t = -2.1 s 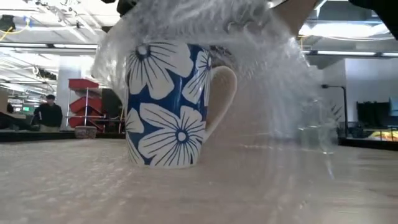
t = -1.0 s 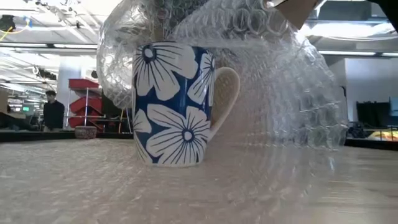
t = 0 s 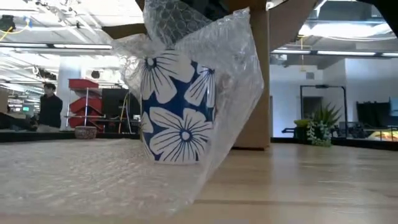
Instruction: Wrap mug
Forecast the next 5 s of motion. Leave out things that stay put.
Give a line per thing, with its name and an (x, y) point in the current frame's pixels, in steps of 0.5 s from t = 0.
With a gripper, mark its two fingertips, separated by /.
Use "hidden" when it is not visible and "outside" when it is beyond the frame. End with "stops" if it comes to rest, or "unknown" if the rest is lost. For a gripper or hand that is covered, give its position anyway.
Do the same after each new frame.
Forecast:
blue and white floral mug: (182, 107) (182, 107) (184, 107) (185, 107) (187, 107) (192, 107) (194, 107) (194, 106) (201, 105) (192, 106) (192, 106)
clear bubble wrap sheet: (141, 136) (140, 137) (141, 138) (142, 140) (143, 142) (154, 142) (155, 142) (155, 142) (165, 142) (155, 142) (155, 142)
black robot gripper: (167, 56)/(176, 56) (168, 64)/(177, 64) (170, 70)/(179, 70) (172, 77)/(181, 77) (174, 83)/(183, 83) (180, 71)/(189, 71) (182, 68)/(191, 68) (182, 72)/(191, 72) (185, 82)/(202, 81) (167, 12)/(221, 6) (174, 45)/(185, 44)

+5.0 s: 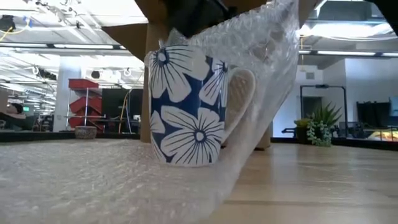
blue and white floral mug: (192, 106) (192, 106) (193, 106) (194, 106) (197, 106) (200, 106) (198, 103) (273, 102) hidden hidden hidden
clear bubble wrap sheet: (155, 142) (153, 138) (160, 137) (167, 137) (176, 137) (185, 137) (166, 110) (187, 107) (212, 114) (224, 118) (236, 121)
black robot gripper: (174, 45)/(185, 44) (171, 78)/(180, 78) (177, 65)/(187, 65) (184, 52)/(197, 51) (198, 36)/(224, 31) (211, 20)/(252, 11) (196, 57)/(221, 53) (242, 66)/(264, 65) (302, 62)/(324, 61) (344, 60)/(360, 58) (386, 59)/(397, 56)

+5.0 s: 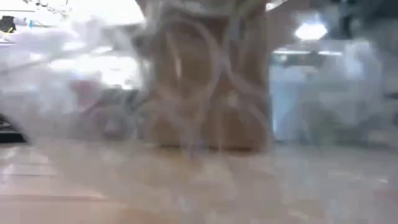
clear bubble wrap sheet: (236, 121) (249, 143) (243, 123) (243, 121) (244, 121) (245, 121) (245, 121) (251, 138) (275, 110) (308, 85) (339, 87)

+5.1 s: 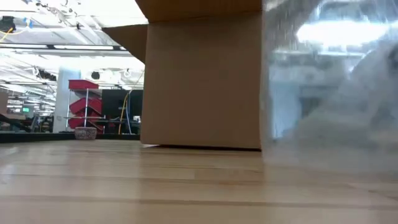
blue and white floral mug: hidden hidden hidden hidden hidden hidden hidden hidden (387, 112) (376, 112) (362, 113)
clear bubble wrap sheet: (345, 87) (333, 82) (330, 78) (313, 77) (309, 75) (290, 72) (323, 54) (375, 105) (358, 123) (341, 137) (328, 152)
black robot gripper: outside outside outside outside outside outside outside outside (375, 73)/(396, 72) (351, 74)/(374, 72) (321, 75)/(347, 73)

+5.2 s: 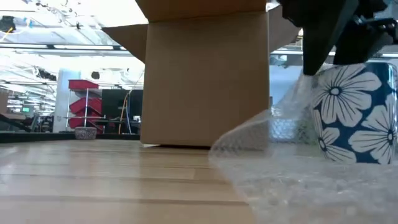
clear bubble wrap sheet: (323, 159) (323, 159) (326, 159) (325, 158) (322, 157) (322, 157) (321, 154) (320, 151) (320, 151) (320, 151) (317, 131)
black robot gripper: (308, 75)/(336, 73) (325, 72)/(337, 75) (337, 102)/(346, 103) (338, 110)/(347, 110) (336, 112)/(345, 112) (323, 57)/(328, 57) outside outside outside outside outside

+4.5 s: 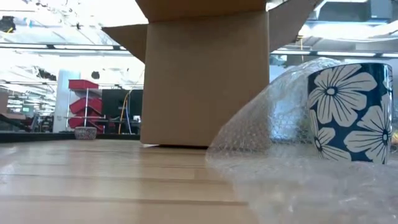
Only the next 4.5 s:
blue and white floral mug: (351, 113) (358, 112) (365, 112) (371, 112) (370, 111) (367, 110) stops
clear bubble wrap sheet: (320, 151) (317, 131) (314, 111) (311, 90) (308, 89) (305, 93) (306, 102) (308, 107) stops
black robot gripper: outside outside outside outside (327, 12)/(333, 13) (302, 30)/(307, 31) (307, 45)/(313, 47) (331, 47)/(338, 49) outside (330, 55)/(342, 55)

